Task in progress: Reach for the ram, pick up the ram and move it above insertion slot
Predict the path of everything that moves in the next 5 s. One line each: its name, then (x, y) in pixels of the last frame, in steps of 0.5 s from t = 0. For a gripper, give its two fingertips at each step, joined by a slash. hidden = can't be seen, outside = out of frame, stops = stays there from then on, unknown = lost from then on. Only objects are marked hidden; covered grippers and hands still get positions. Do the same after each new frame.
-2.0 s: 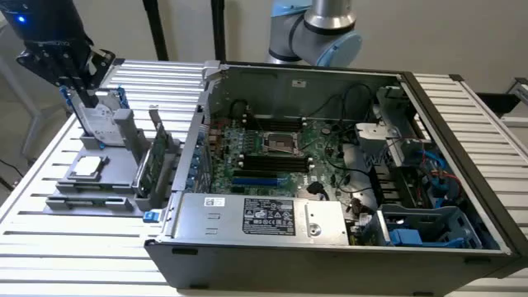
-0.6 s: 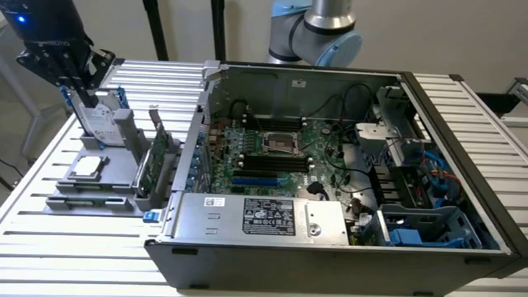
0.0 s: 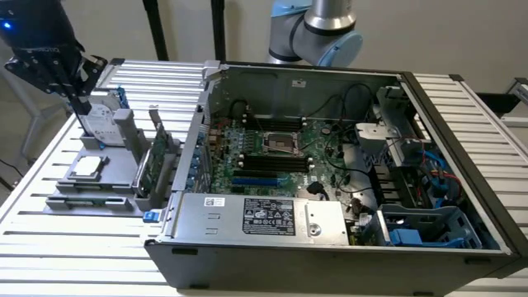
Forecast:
gripper: (87, 111)/(87, 111) (76, 120)/(75, 120) (68, 129)/(68, 129) (63, 135)/(62, 135) (59, 137)/(59, 137) stops

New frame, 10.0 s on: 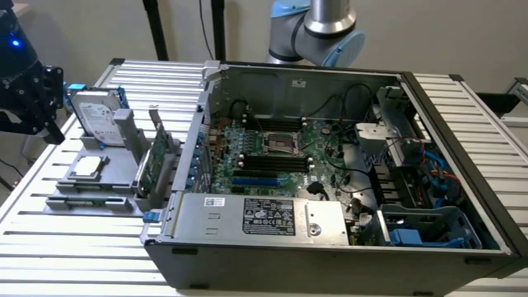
gripper: (58, 142)/(57, 143) (59, 143)/(59, 143) (60, 143)/(59, 144) (60, 143)/(59, 144) (63, 139)/(57, 150) (66, 142)/(59, 155) (69, 146)/(62, 159) (72, 150)/(64, 163) (74, 154)/(67, 167) (76, 158)/(69, 171) (78, 162)/(72, 175)

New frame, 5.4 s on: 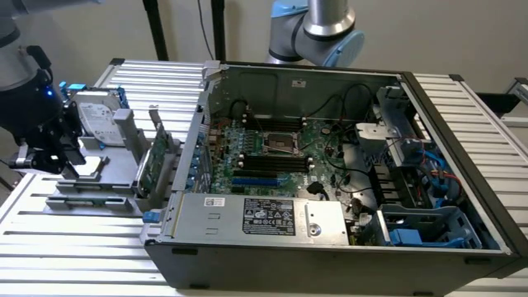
gripper: (80, 166)/(73, 179) (82, 170)/(75, 183) (84, 175)/(77, 188) (85, 179)/(79, 192) (87, 183)/(81, 197) (89, 188)/(83, 201) (90, 192)/(85, 205) (93, 195)/(87, 208) (95, 197)/(90, 210) stops

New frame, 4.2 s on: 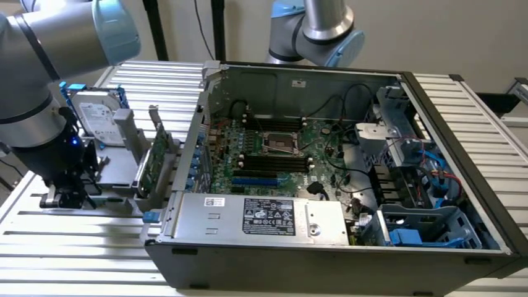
gripper: (96, 197)/(90, 210) (97, 196)/(92, 209) (97, 197)/(92, 210) (98, 197)/(92, 210) (98, 197)/(93, 210) (97, 199)/(94, 207) (96, 203)/(95, 204) (96, 203)/(95, 204) (96, 203)/(95, 204) (94, 201)/(94, 202) (90, 194)/(89, 196)

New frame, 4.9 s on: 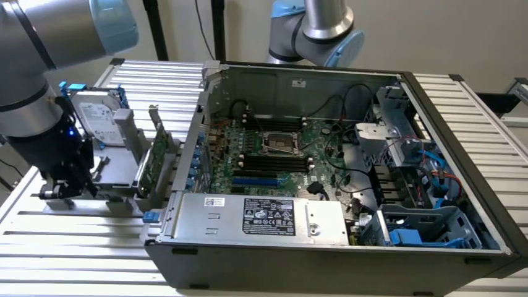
green RAM stick: (82, 196) (80, 188) (77, 180) (74, 172) (73, 162) (77, 154) (84, 146) (92, 138) (101, 133) (111, 129) (120, 125)
gripper: (91, 196)/(90, 197) (86, 189)/(85, 190) (81, 181)/(80, 182) (81, 172)/(80, 174) (83, 163)/(82, 165) (88, 154)/(88, 156) (96, 145)/(95, 146) (106, 138)/(105, 139) (117, 132)/(116, 134) (127, 127)/(126, 129) (137, 124)/(136, 125)

